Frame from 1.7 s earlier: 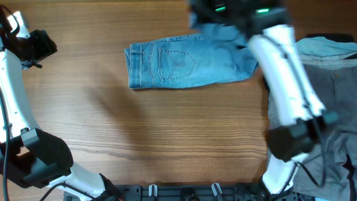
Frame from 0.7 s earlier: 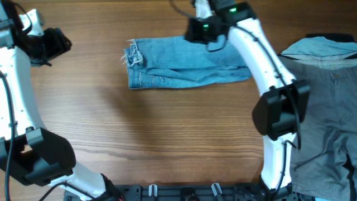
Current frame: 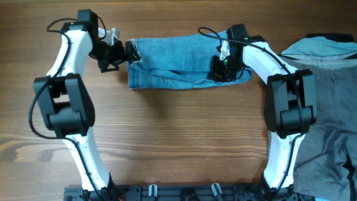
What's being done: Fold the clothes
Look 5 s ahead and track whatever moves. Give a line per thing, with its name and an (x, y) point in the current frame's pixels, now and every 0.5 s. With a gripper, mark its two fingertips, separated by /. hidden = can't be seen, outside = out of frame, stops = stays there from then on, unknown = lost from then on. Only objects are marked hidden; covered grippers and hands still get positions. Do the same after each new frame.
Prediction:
blue denim jeans: (189, 60) (171, 60) (157, 62) (154, 68) (144, 63) (159, 57) (172, 52) (174, 51) (175, 51) (181, 57) (180, 58)
robot's left gripper: (121, 67)/(140, 59) (144, 72)/(145, 72) (118, 55)/(119, 55) (127, 69)/(128, 69) (113, 55)/(115, 54) (134, 38)/(136, 37) (158, 39)/(162, 38) (154, 44)/(179, 39) (145, 52)/(149, 51) (152, 64)/(160, 62) (155, 71)/(161, 70)
robot's right gripper: (207, 79)/(209, 79) (208, 83)/(209, 83) (181, 61)/(181, 61) (152, 82)/(154, 82) (186, 61)/(190, 61) (183, 74)/(186, 75) (194, 71)/(198, 72) (213, 48)/(223, 51) (185, 64)/(187, 64) (193, 55)/(196, 55) (200, 65)/(202, 66)

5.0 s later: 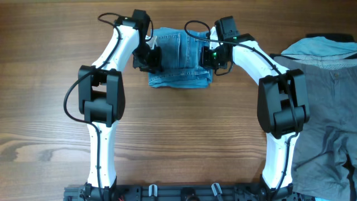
blue denim jeans: (180, 58) (179, 61) (176, 60) (175, 58) (175, 58) (149, 54) (67, 48) (61, 63) (57, 73) stops
robot's left gripper: (155, 71)/(161, 70) (153, 73)/(153, 73) (144, 59)/(144, 59) (130, 59)/(145, 40) (154, 88)/(171, 71) (167, 73)/(168, 72) (67, 58)/(68, 57) (71, 71)/(78, 52) (13, 71)/(35, 50) outside/(27, 81) outside/(25, 90)
robot's right gripper: (200, 65)/(202, 66) (199, 46)/(203, 46) (203, 38)/(207, 38) (198, 53)/(203, 53) (193, 68)/(198, 68) (196, 72)/(199, 72) (213, 42)/(218, 41) (210, 42)/(223, 41) (223, 20)/(246, 15) (242, 18)/(280, 1) (242, 28)/(277, 19)

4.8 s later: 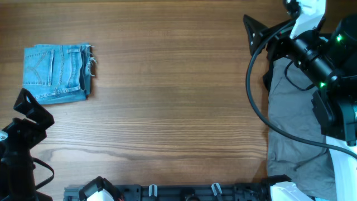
robot's left gripper: outside/(25, 90) outside/(25, 90) outside/(25, 90) outside/(25, 90) outside/(25, 90) outside/(25, 90) (17, 92)/(59, 79) (53, 76)/(93, 72) (72, 99)/(108, 100) (91, 107)/(120, 106) (89, 107)/(118, 105)
robot's right gripper: (244, 18)/(283, 0) (263, 44)/(301, 42) (279, 93)/(320, 88) (256, 99)/(286, 95) (247, 104)/(274, 102) stops

